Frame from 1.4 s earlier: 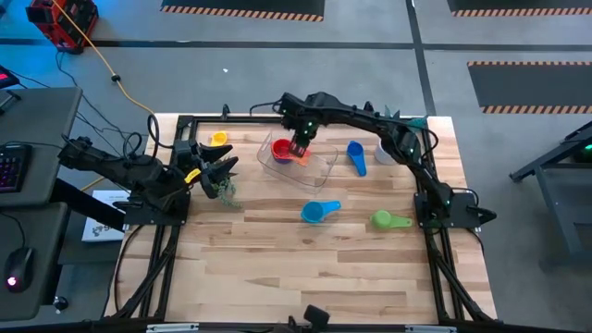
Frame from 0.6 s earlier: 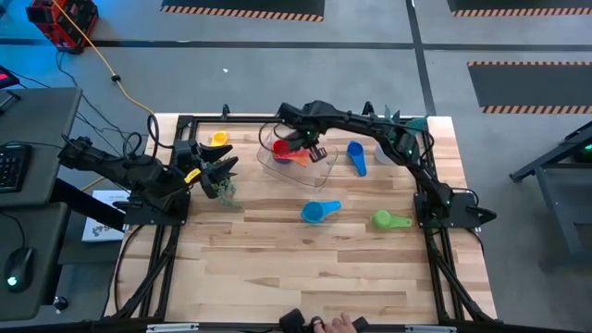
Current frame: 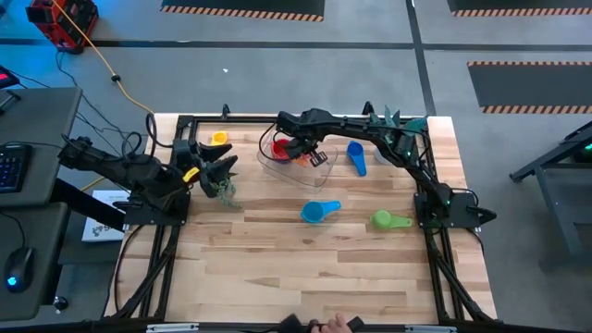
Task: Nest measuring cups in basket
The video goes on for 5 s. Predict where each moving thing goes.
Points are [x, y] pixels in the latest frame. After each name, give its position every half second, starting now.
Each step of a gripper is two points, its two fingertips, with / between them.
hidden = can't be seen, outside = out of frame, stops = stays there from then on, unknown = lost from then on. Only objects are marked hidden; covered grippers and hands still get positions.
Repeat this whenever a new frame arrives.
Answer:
robot's left gripper: [232, 146]/[237, 156] [232, 146]/[237, 156] [232, 146]/[237, 156] [232, 146]/[237, 156] [227, 142]/[231, 153] [227, 143]/[231, 154] [230, 148]/[233, 160] [235, 151]/[238, 163] [237, 151]/[241, 164] [238, 155]/[242, 169] [238, 155]/[242, 169]
robot's right gripper: [304, 149]/[304, 149] [303, 156]/[303, 156] [296, 167]/[296, 167] [292, 169]/[292, 169] [308, 155]/[308, 155] [340, 199]/[340, 199] [344, 208]/[344, 208] [343, 202]/[343, 202] [358, 214]/[364, 211] [320, 230]/[327, 235] [315, 225]/[322, 230]

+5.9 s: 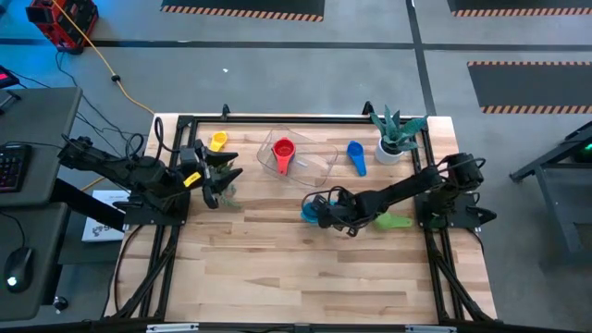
light blue measuring cup: [318, 211] [320, 213] [319, 202] [306, 175] [291, 164] [290, 162] [292, 160] [292, 159] [283, 182] [278, 182] [276, 180]
robot's left gripper: [238, 155]/[242, 169] [238, 155]/[242, 169] [242, 157]/[246, 171] [261, 170]/[268, 182] [265, 172]/[273, 181] [276, 167]/[285, 174] [281, 170]/[281, 170] [281, 169]/[281, 170] [255, 151]/[257, 155] [263, 154]/[267, 163] [262, 157]/[268, 163]
robot's right gripper: [319, 216]/[325, 220] [323, 215]/[323, 215] [327, 217]/[327, 217] [318, 167]/[318, 167] [299, 162]/[299, 162] [300, 163]/[300, 163] [301, 162]/[301, 162] [300, 161]/[300, 161] [296, 170]/[296, 170] [285, 178]/[285, 178] [280, 174]/[280, 174]

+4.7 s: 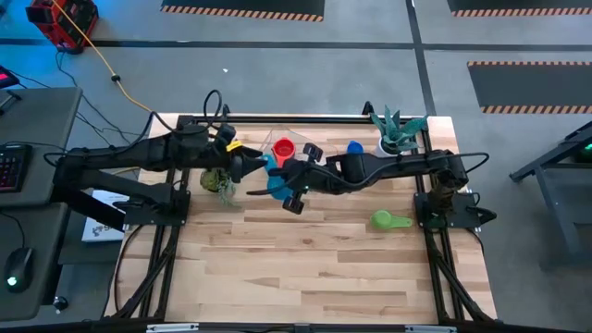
light blue measuring cup: [277, 180] [275, 179] [272, 179] [257, 179] [259, 185] [268, 187] [269, 162] [264, 149] [276, 146] [278, 148] [281, 149]
robot's left gripper: [262, 154]/[267, 162] [263, 157]/[268, 163] [272, 160]/[273, 160] [258, 169]/[258, 169] [263, 175]/[263, 175] [276, 181]/[276, 181] [256, 146]/[256, 146] [249, 142]/[249, 142] [262, 140]/[262, 140] [269, 144]/[269, 144] [274, 148]/[274, 148]
robot's right gripper: [284, 176]/[284, 176] [280, 174]/[280, 174] [281, 175]/[281, 174] [299, 188]/[303, 173] [303, 218]/[309, 208] [300, 223]/[306, 213] [297, 213]/[304, 204] [295, 157]/[299, 166] [287, 156]/[288, 165] [287, 157]/[288, 162] [289, 156]/[289, 156]

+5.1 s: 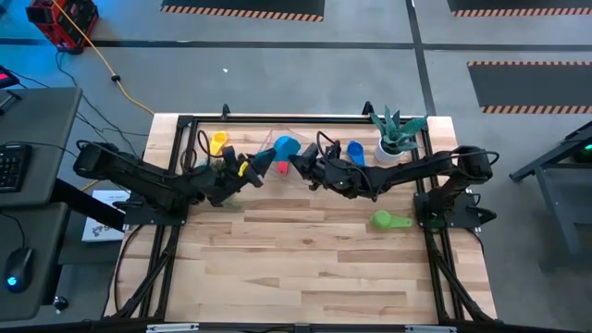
robot's left gripper: [275, 151]/[276, 152] [260, 164]/[264, 169] [240, 146]/[240, 151] stops
robot's right gripper: [289, 155]/[289, 155] [318, 139]/[318, 139] [302, 138]/[302, 138] [292, 136]/[292, 136] [292, 142]/[292, 142] [289, 149]/[289, 149] [286, 151]/[289, 149] [302, 146]/[307, 141] [343, 182]/[349, 179] [370, 206]/[375, 204] [389, 223]/[395, 220]

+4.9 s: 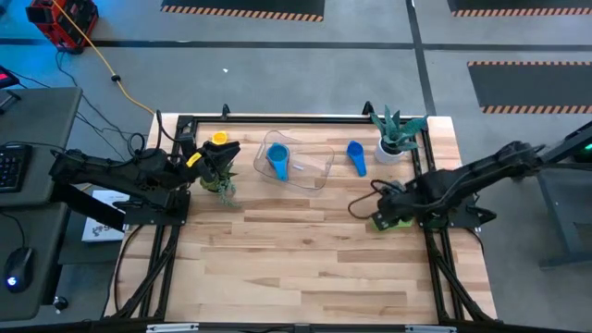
green measuring cup: [388, 220] [388, 220] [388, 220] [377, 220] [366, 219] [352, 219] [329, 219] [308, 207] [290, 178] [275, 156] [275, 157]
robot's left gripper: [239, 144]/[240, 148] [239, 144]/[240, 148] [239, 144]/[240, 148] [239, 144]/[240, 148] [239, 144]/[240, 148] [239, 144]/[240, 148] [239, 144]/[240, 148] [239, 143]/[239, 148] [234, 137]/[231, 141] stops
robot's right gripper: [385, 221]/[392, 218] [410, 229]/[417, 226] [396, 222]/[404, 222] [361, 225]/[368, 225] [378, 230]/[386, 230] [368, 226]/[375, 228] [359, 221]/[360, 221] [319, 189]/[319, 189] [293, 155]/[293, 155] [281, 152]/[281, 152] [282, 154]/[282, 153]

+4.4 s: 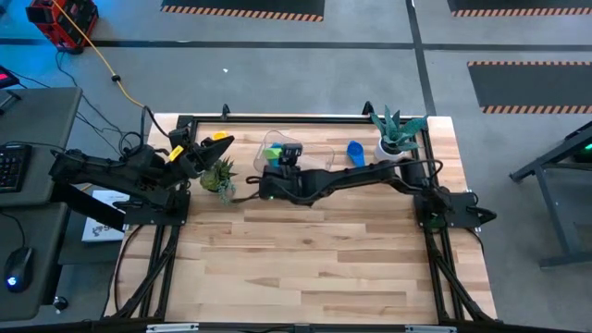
robot's right gripper: [281, 153]/[281, 153] [282, 153]/[282, 153] [282, 157]/[282, 151] [282, 180]/[283, 170] [276, 159]/[276, 159] [278, 164]/[278, 164] [292, 168]/[293, 166] [274, 160]/[281, 164] [276, 157]/[283, 162] [279, 153]/[282, 156] [279, 152]/[280, 153]

